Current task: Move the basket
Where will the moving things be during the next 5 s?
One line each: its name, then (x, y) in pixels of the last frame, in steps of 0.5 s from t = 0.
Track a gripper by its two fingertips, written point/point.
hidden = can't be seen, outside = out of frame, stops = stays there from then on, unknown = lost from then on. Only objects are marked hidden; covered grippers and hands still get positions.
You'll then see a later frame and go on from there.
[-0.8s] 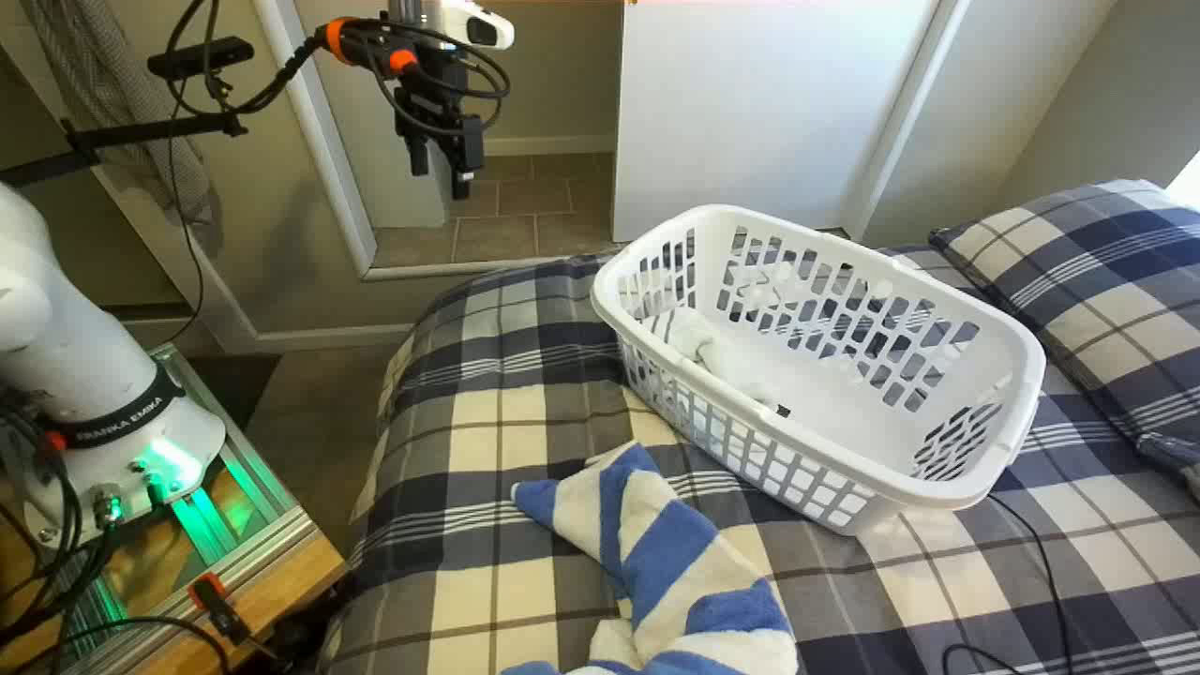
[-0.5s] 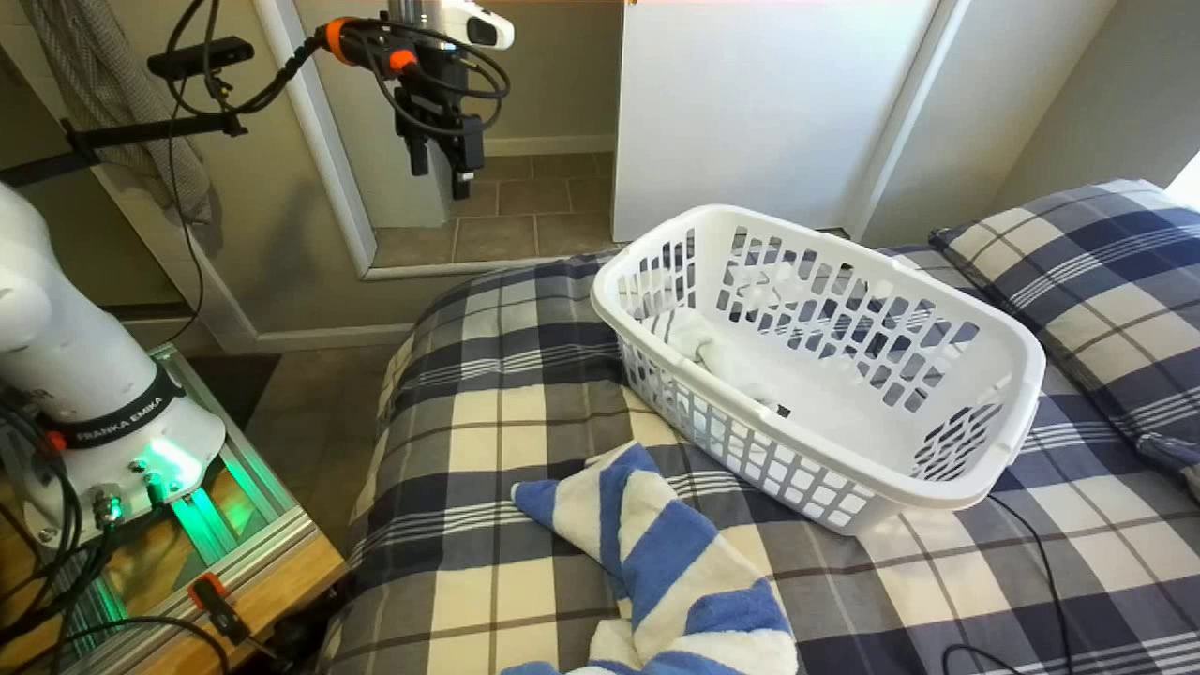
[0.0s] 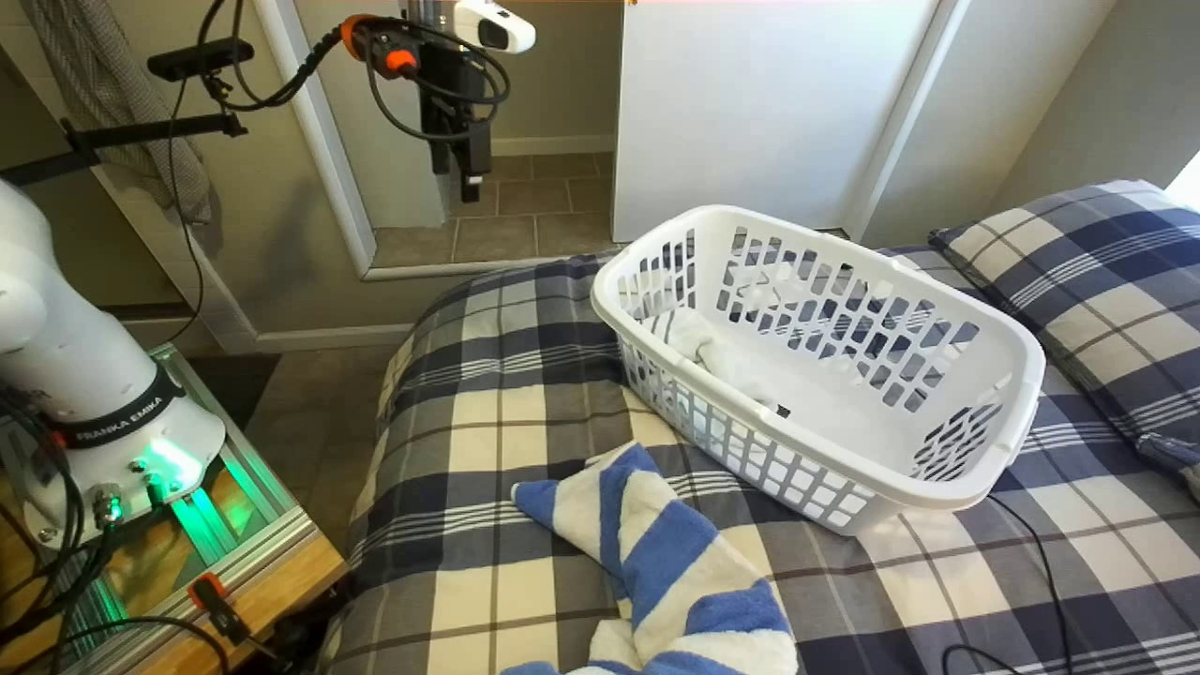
white plastic laundry basket: (818, 369) (818, 369) (818, 369) (818, 369) (818, 369) (818, 369) (818, 369) (818, 368) (818, 362) (819, 351) (812, 344)
crumpled white towel: (718, 371) (718, 371) (718, 371) (718, 371) (718, 371) (718, 371) (719, 371) (720, 371) (723, 366) (729, 357) (729, 347)
gripper: (471, 202)/(445, 176) (529, 234)/(521, 199) (590, 268)/(602, 225) (646, 299)/(676, 259) (654, 307)/(685, 267) (683, 346)/(721, 307) (698, 402)/(747, 370) (710, 429)/(750, 403) (730, 419)/(742, 408) (742, 385)/(745, 382) (735, 310)/(738, 307)

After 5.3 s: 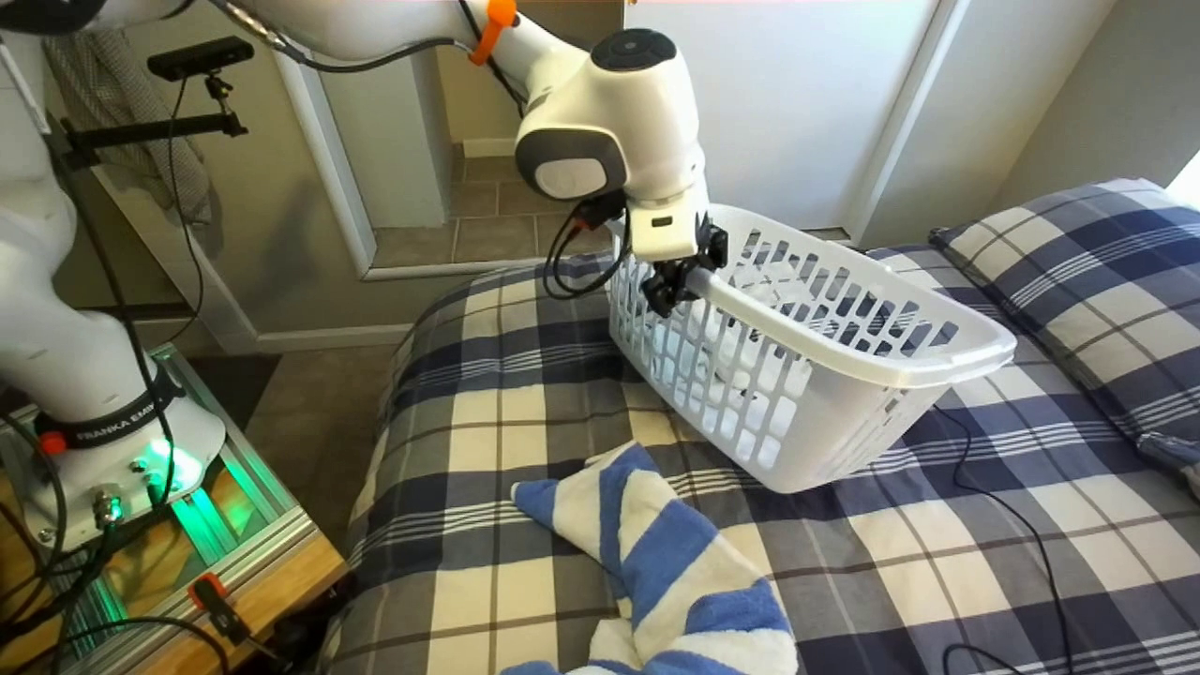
white plastic laundry basket: (795, 345) (777, 350) (743, 340) (707, 328) (671, 317) (648, 315) (630, 319) (615, 321) (598, 325) (566, 329) (543, 334)
crumpled white towel: (718, 337) (690, 329) (662, 322) (635, 315) (607, 308) (580, 308) (568, 311) (562, 314) (554, 315) (534, 318) (516, 325)
gripper: (695, 306)/(698, 304) (658, 311)/(661, 309) (634, 312)/(636, 310) (575, 313)/(577, 311) (537, 299)/(540, 297) (509, 304)/(511, 302) (491, 313)/(494, 312) (476, 312)/(480, 311) (465, 317)/(477, 310) (393, 325)/(432, 306) (388, 327)/(437, 306)

